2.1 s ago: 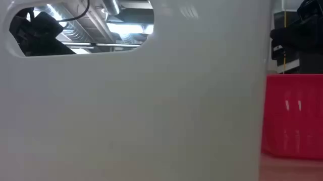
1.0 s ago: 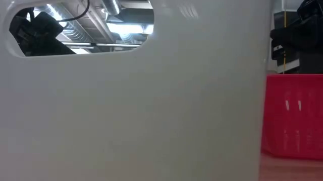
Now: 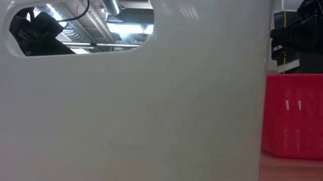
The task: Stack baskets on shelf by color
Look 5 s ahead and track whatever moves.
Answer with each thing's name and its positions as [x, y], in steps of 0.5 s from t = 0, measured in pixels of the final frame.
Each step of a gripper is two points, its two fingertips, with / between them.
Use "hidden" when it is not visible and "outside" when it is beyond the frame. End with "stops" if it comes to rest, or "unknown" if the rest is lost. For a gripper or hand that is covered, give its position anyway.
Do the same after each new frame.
robot's left gripper: [83, 61]/[80, 58] [83, 61]/[80, 58] [83, 61]/[80, 58] [83, 60]/[80, 59] [83, 60]/[80, 59] [85, 53]/[82, 50] [86, 48]/[83, 46] stops
robot's right gripper: [265, 36]/[265, 36] [265, 36]/[265, 36] [265, 36]/[265, 36] [265, 36]/[265, 36] [265, 36]/[265, 36] [265, 36]/[265, 36] [265, 36]/[265, 36] [265, 36]/[265, 36] [265, 36]/[265, 36] [266, 30]/[265, 30] outside

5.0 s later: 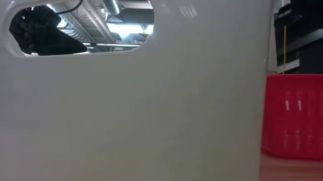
robot's right gripper: outside [271, 40]/[271, 41] [277, 38]/[275, 39] [265, 58]/[256, 63] [282, 70]/[264, 79] [293, 98]/[276, 101] [269, 86]/[269, 86] [254, 4]/[254, 4] [215, 26]/[215, 26] [219, 41]/[219, 41] [217, 50]/[217, 50]

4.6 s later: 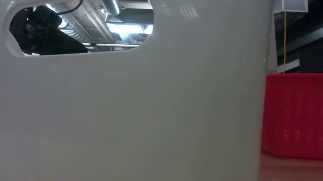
red slotted plastic basket: hidden hidden hidden hidden hidden hidden hidden hidden hidden [288, 51] [164, 8]
robot's right gripper: [219, 41]/[219, 41] [217, 53]/[217, 53] [221, 53]/[220, 54] [220, 51]/[219, 53] [216, 18]/[215, 23] [310, 23]/[303, 33] outside/[321, 98] [307, 106]/[307, 106] [315, 120]/[315, 119] [267, 39]/[267, 39] outside

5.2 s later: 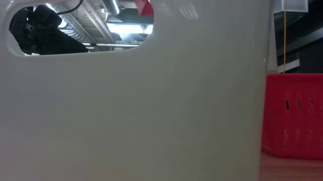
red slotted plastic basket: [295, 116] [295, 116] [295, 116] [295, 116] [295, 116] [295, 116] [295, 116] [292, 114] [283, 113] [280, 113] [278, 112]
red slotted plastic basket: [164, 8] [161, 53] hidden hidden hidden hidden hidden hidden hidden hidden hidden
robot's right gripper: outside [145, 46]/[145, 46] [164, 62]/[164, 62] [164, 62]/[165, 62] [180, 39]/[180, 41] [260, 16]/[254, 23] outside/[305, 66] [255, 97]/[247, 99] [251, 105]/[252, 102] [256, 83]/[254, 83] [307, 97]/[297, 97]

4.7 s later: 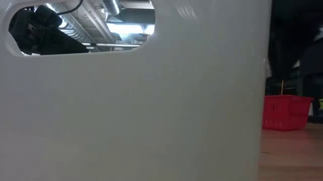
red slotted plastic basket: [280, 113] [276, 112] [272, 112] [271, 98] [269, 74] hidden [177, 23] hidden hidden hidden hidden
robot's right gripper: [275, 82]/[271, 82] [310, 101]/[297, 100] [291, 100]/[276, 97] [293, 116]/[279, 113] [256, 60]/[256, 60] outside [163, 28]/[163, 28] [166, 37]/[166, 37] [167, 45]/[167, 45] stops

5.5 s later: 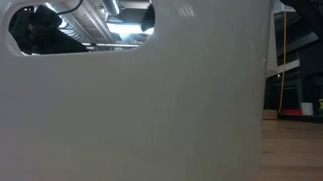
red slotted plastic basket: hidden hidden hidden hidden hidden [154, 26] [171, 18] [173, 26] hidden hidden hidden
robot's right gripper: [139, 26]/[139, 31] [125, 77]/[126, 78] [119, 100]/[120, 99] [123, 97]/[124, 97] [124, 60]/[124, 60] [154, 4]/[154, 4] outside [169, 20]/[169, 20] [172, 33]/[172, 33] [172, 36]/[172, 36] [174, 41]/[174, 40]

